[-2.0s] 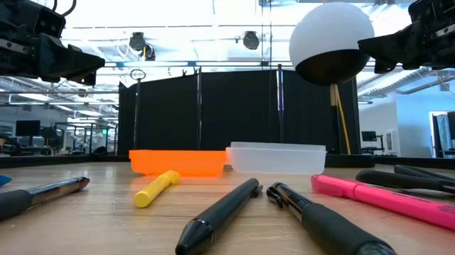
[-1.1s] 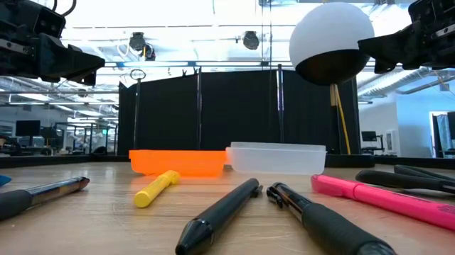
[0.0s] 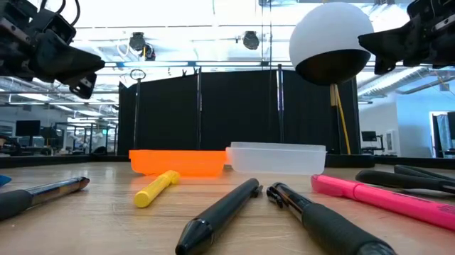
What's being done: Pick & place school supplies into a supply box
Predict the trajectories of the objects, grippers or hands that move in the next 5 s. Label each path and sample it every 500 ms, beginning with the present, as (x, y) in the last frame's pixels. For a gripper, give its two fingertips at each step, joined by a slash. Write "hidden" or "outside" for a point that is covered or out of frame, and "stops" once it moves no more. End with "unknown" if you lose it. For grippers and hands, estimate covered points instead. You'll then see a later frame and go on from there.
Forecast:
robot's left gripper: (104, 64)/(100, 61) (125, 33)/(123, 28) (117, 43)/(120, 40) (49, 87)/(55, 86) (39, 106)/(42, 105) (25, 117)/(8, 116) (57, 101)/(42, 104) (9, 105)/outside (13, 134)/outside (20, 154)/outside (16, 167)/outside

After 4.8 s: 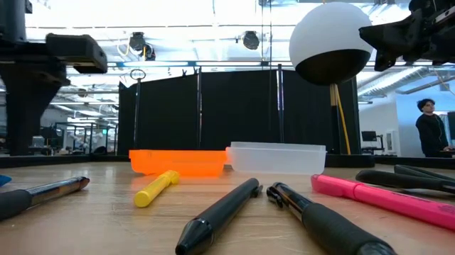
pencil with blue eraser cap: (4, 181) (4, 181) (4, 181) hidden hidden (6, 132) (73, 82) (190, 40) (250, 54) (264, 113) (262, 132)
robot's left gripper: (19, 155)/outside (17, 195)/outside (13, 202)/outside outside outside (17, 152)/(10, 153) (103, 90)/(100, 92) (203, 59)/(201, 62) (254, 77)/(252, 79) (262, 118)/(258, 120) (261, 136)/(258, 138)

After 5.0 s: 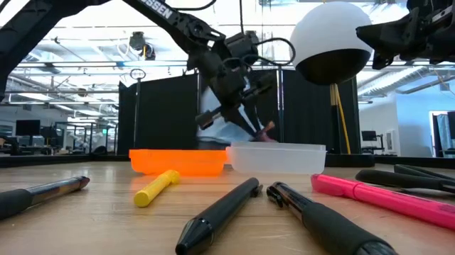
pencil with blue eraser cap: (262, 132) (252, 150) (247, 161) (247, 164) hidden hidden hidden hidden hidden hidden hidden
robot's left gripper: (261, 136)/(258, 138) (252, 148)/(249, 150) (247, 158)/(242, 161) (251, 151)/(244, 154) (201, 45)/(201, 45) (154, 51)/(154, 51) (125, 14)/(125, 14) (111, 26)/(111, 25) (111, 53)/(111, 53) (112, 35)/(112, 35) (112, 27)/(111, 27)
robot's right gripper: (359, 43)/(359, 43) (359, 43)/(359, 43) (359, 42)/(359, 42) (359, 42)/(359, 42) (359, 43)/(359, 43) (359, 39)/(359, 39) (359, 41)/(359, 41) (358, 46)/(358, 46) (357, 47)/(357, 47) (334, 16)/(334, 16) outside

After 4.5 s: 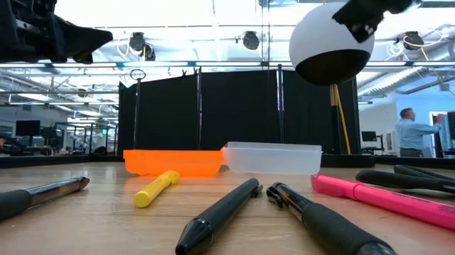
pink pen: hidden hidden hidden hidden hidden hidden hidden (422, 77) (308, 64) (270, 123) hidden
robot's right gripper: (334, 16)/(334, 16) outside outside outside outside outside outside (419, 98)/(421, 99) (272, 47)/(273, 49) (253, 120)/(254, 121) (253, 149)/(254, 150)

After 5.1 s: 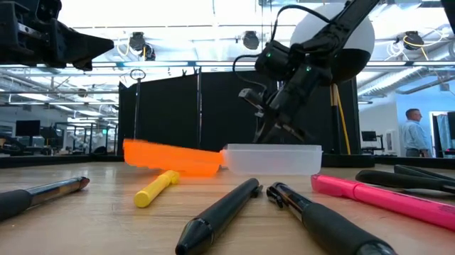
robot's left gripper: (114, 44)/(113, 43) (114, 45)/(113, 44) (114, 45)/(113, 44) (114, 45)/(113, 45) (114, 45)/(113, 45) (115, 47)/(115, 47) (116, 51)/(116, 51) (120, 68)/(120, 68) (118, 91)/(118, 91) (117, 90)/(116, 89) (169, 23)/(169, 23)
robot's right gripper: (252, 151)/(254, 152) (250, 149)/(257, 154) (245, 143)/(255, 150) (255, 126)/(265, 131) (255, 74)/(257, 76) (279, 25)/(279, 25) (296, 56)/(296, 56) (333, 37)/(333, 37) (342, 36)/(342, 36) (349, 30)/(349, 30) (344, 37)/(344, 37)

